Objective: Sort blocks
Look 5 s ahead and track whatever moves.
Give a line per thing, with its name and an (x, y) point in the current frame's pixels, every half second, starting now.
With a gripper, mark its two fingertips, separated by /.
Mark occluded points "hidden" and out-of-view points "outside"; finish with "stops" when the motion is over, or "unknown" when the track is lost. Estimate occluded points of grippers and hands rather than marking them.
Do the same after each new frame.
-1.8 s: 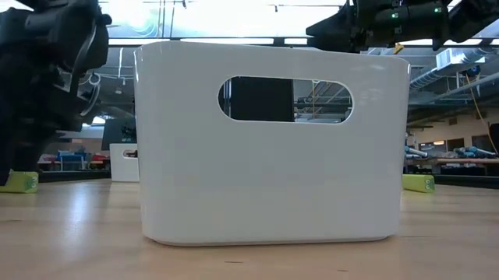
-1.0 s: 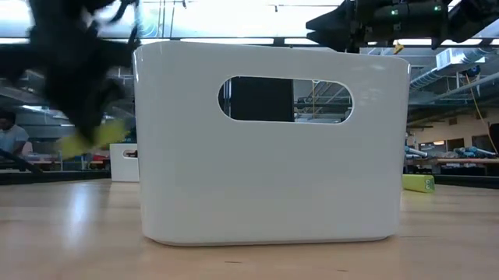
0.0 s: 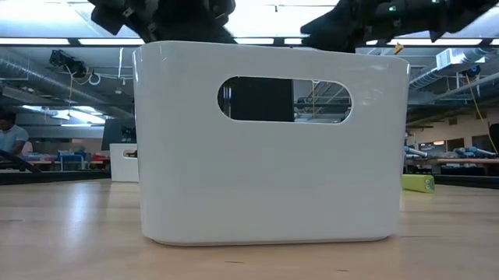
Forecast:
robot's left gripper: (249, 82)/(241, 54) (232, 8)/outside (196, 28)/(195, 2) (194, 31)/(195, 7) (198, 44)/(203, 22) (212, 96)/(222, 87) (238, 123)/(248, 120) (244, 154)/(253, 154) (236, 165)/(244, 166) (232, 176)/(242, 177) (232, 183)/(238, 184)
robot's right gripper: (302, 29)/(302, 41) (274, 110)/(274, 114) (259, 159)/(257, 159) (258, 184)/(257, 183) (256, 123)/(256, 123) (332, 104)/(335, 104) (352, 136)/(361, 135) (328, 119)/(340, 122) (316, 110)/(326, 114) stops

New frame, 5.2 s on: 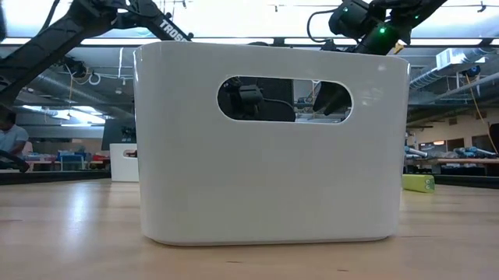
yellow-green block: (417, 183) (417, 183) (417, 183) (417, 183) (417, 183) (421, 183) (426, 184) (431, 187) (356, 119) (282, 93) hidden
robot's left gripper: (235, 183)/(237, 183) (241, 131)/(243, 131) (166, 122)/(170, 122) (155, 135)/(168, 134) (195, 85)/(206, 76) (207, 65)/(216, 53) (209, 63)/(217, 50) (209, 62)/(218, 48) (209, 62)/(219, 48) (211, 59)/(220, 46) (203, 47)/(212, 33)
robot's right gripper: (314, 108)/(325, 112) (313, 107)/(323, 112) (305, 98)/(314, 104) (305, 93)/(311, 99) (369, 125)/(381, 128) (398, 153)/(423, 154) (406, 189)/(431, 189) (406, 188)/(415, 187) (322, 106)/(325, 112) (259, 52)/(257, 68) (256, 24)/(247, 65)

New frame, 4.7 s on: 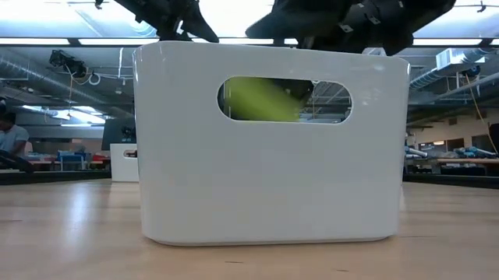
robot's left gripper: (209, 56)/(218, 42) (193, 37)/(200, 21) (165, 56)/(166, 50) (153, 67)/(153, 67) (146, 78)/(146, 78) (150, 68)/(150, 68) (144, 68)/(144, 68) (129, 69)/(129, 68) (130, 73)/(129, 73) (131, 71)/(131, 71) (131, 67)/(130, 67)
robot's right gripper: (253, 34)/(246, 70) (275, 7)/(269, 29) (356, 28)/(355, 29) (391, 56)/(391, 56) (411, 48)/(411, 48) (410, 58)/(410, 58) (415, 59)/(415, 59) stops

